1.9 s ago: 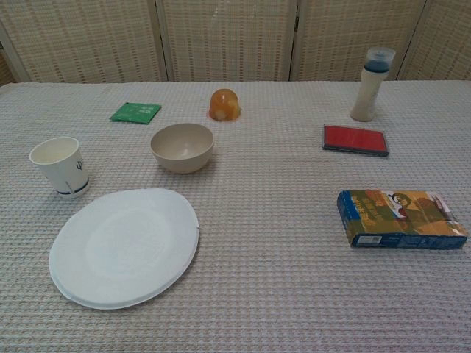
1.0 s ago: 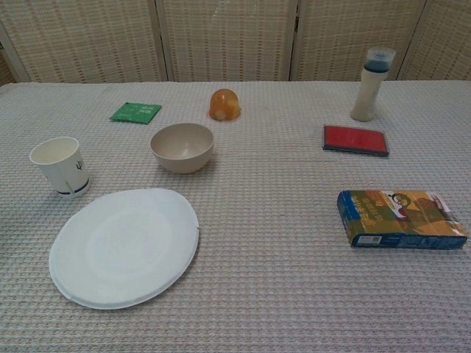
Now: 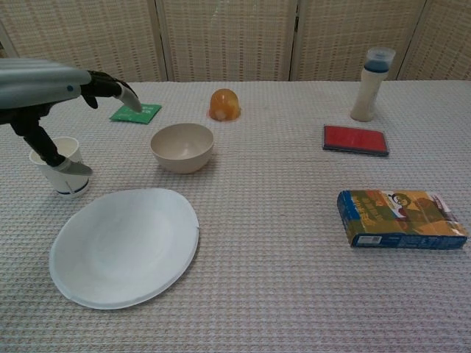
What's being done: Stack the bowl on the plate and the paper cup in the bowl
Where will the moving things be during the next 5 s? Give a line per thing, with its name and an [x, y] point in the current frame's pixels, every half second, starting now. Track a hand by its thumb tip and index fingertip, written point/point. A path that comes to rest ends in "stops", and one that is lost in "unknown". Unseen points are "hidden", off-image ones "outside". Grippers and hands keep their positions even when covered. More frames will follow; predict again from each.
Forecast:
beige bowl: [183, 148] [183, 148] [183, 148] [183, 148] [182, 147] [182, 146] [182, 146] [179, 140] [120, 119] [78, 137] [84, 174]
five-fingered robot hand: [91, 172]/[141, 111] [145, 170]/[181, 128] [173, 166]/[195, 138] [176, 168]/[193, 147] [175, 165]/[186, 152] [173, 164]/[177, 157] [169, 158]/[171, 153] [157, 148]/[159, 142] [95, 130]/[95, 123] [47, 156]/[47, 148] [53, 198]/[52, 190]

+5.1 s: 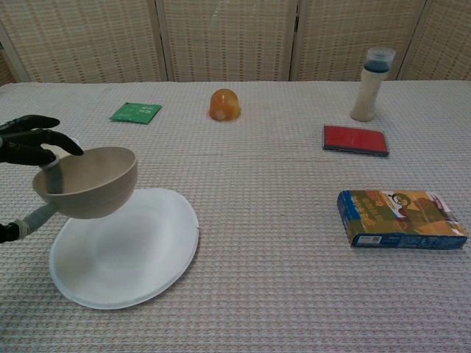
beige bowl: [88, 182] [105, 203] [119, 213] [119, 218] [119, 223] stops
five-fingered robot hand: [57, 207]/[56, 199] [76, 227]/[76, 219] [92, 238]/[93, 229] [93, 243]/[94, 235] [96, 259]/[101, 240] [62, 241]/[77, 190] [29, 184]/[49, 122] [23, 147]/[53, 79] [35, 146]/[75, 86] [27, 159]/[74, 105] [29, 169]/[76, 123]

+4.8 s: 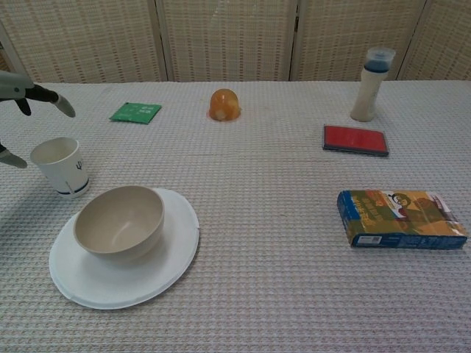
white paper cup: [62, 166] [62, 166] [61, 167] [61, 168] [52, 157] [42, 153] [77, 174] [116, 193] [120, 202] [118, 210] [118, 212]
five-fingered robot hand: [27, 165]/[74, 116] [32, 174]/[77, 132] [37, 177]/[76, 142] [45, 181]/[78, 149] [38, 171]/[70, 137] [21, 170]/[61, 129] [58, 192]/[96, 146] [102, 211]/[135, 165] [108, 221]/[139, 176] [106, 229]/[137, 185] [78, 221]/[128, 156]

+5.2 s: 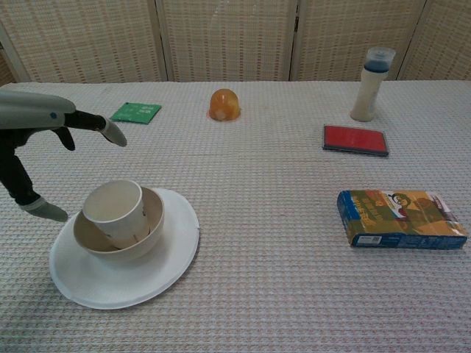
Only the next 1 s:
robot's left hand: [97, 170] outside outside

